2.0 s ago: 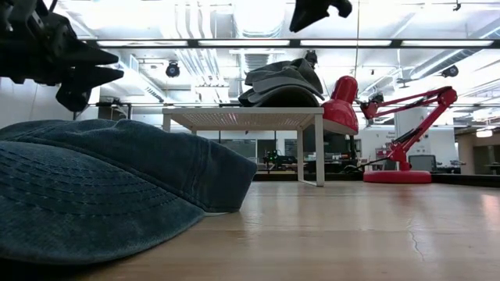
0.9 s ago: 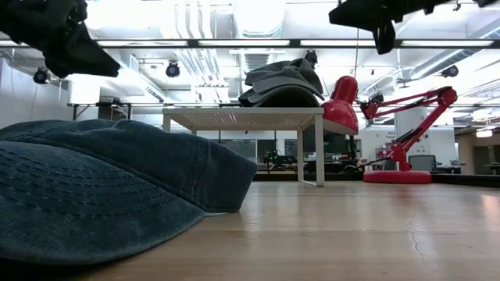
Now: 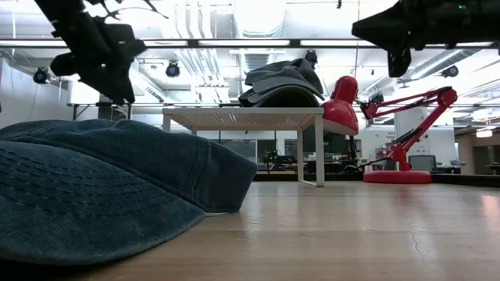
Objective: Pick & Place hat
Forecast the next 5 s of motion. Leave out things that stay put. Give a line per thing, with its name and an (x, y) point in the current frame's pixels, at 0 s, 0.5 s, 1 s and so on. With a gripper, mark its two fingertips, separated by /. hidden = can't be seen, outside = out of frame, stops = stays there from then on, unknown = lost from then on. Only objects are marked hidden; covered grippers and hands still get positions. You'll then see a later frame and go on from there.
robot's left gripper: (127, 100)/(137, 98) (130, 106)/(138, 105) (127, 110)/(140, 108) (124, 113)/(141, 110) (126, 117)/(144, 113) (122, 136)/(142, 136) (115, 143)/(136, 144) (94, 164)/(116, 166) (89, 186)/(113, 186) (77, 198)/(92, 198) (93, 191)/(94, 191)
robot's right gripper: (351, 28)/(351, 31) (358, 27)/(357, 30) (361, 34)/(360, 37) (361, 51)/(360, 53) (370, 19)/(368, 22) (391, 31)/(389, 34) stops

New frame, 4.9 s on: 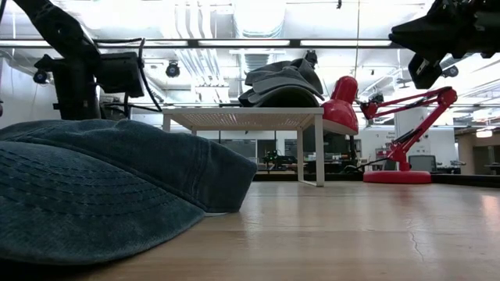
dark teal baseball cap: hidden hidden hidden (110, 58) (164, 57) (190, 80) (201, 93) (204, 95) stops
robot's left gripper: (90, 196)/(91, 196) (91, 151)/(92, 151) (94, 90)/(94, 90) (121, 46)/(121, 46) (169, 40)/(169, 40) (193, 62)/(193, 62) (203, 79)/(203, 79) (208, 84)/(208, 84) (211, 86)/(213, 86) (208, 85)/(215, 83) (203, 78)/(218, 74)

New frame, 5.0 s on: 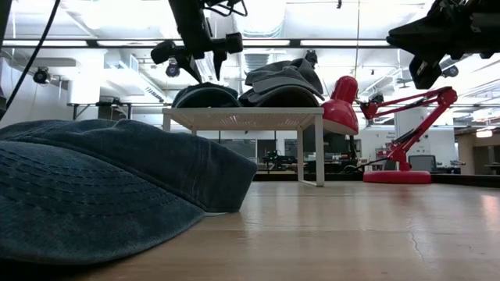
robot's left gripper: (203, 78)/(218, 74) (214, 56)/(229, 52) (164, 56)/(184, 49) (68, 23)/(100, 18) outside outside outside outside outside outside outside

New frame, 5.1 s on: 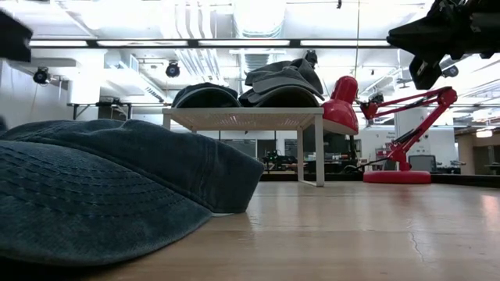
dark blue baseball cap: (37, 159) (45, 114) (60, 70) (107, 32) (151, 3) (182, 12) (212, 22) (209, 39) (206, 56) (204, 71) (207, 77)
blue denim baseball cap: (114, 190) (121, 189) (127, 189) stops
robot's left gripper: outside outside (64, 20)/(64, 20) outside outside outside outside (201, 26)/(201, 26) (200, 42)/(200, 42) (200, 51)/(201, 51) (203, 56)/(204, 55)

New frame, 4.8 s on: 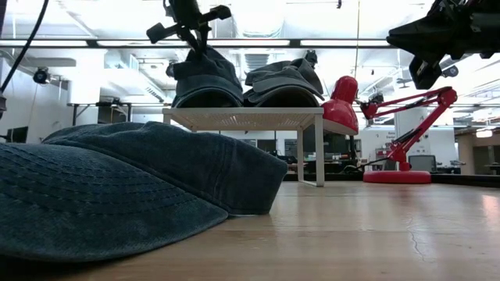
dark blue baseball cap: (206, 75) (207, 80) (206, 85) stops
blue denim baseball cap: (127, 189) (127, 189) (127, 189) (127, 189) (127, 189) (127, 189) (127, 189) (127, 189) (124, 191) (125, 190) (142, 170)
robot's left gripper: (202, 56)/(203, 56) (201, 57)/(206, 54) (199, 55)/(210, 49) (218, 22)/(231, 9) (214, 1)/outside (193, 37)/(223, 19) (169, 43)/(201, 28) (132, 87)/(167, 73) (116, 163)/(152, 152) (125, 194)/(142, 188) (172, 154)/(176, 152)

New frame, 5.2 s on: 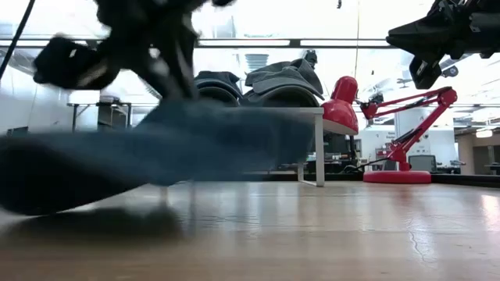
blue denim baseball cap: (155, 152) (203, 33) (198, 1) (200, 13) (201, 26) (203, 41) (207, 62) (210, 73) stops
robot's left gripper: (191, 102)/(195, 100) outside outside outside (191, 16)/(192, 15) (198, 23)/(200, 22) (206, 47)/(207, 47) (207, 58)/(210, 57) (210, 59)/(214, 58) (207, 59)/(219, 56) (205, 53)/(222, 48)

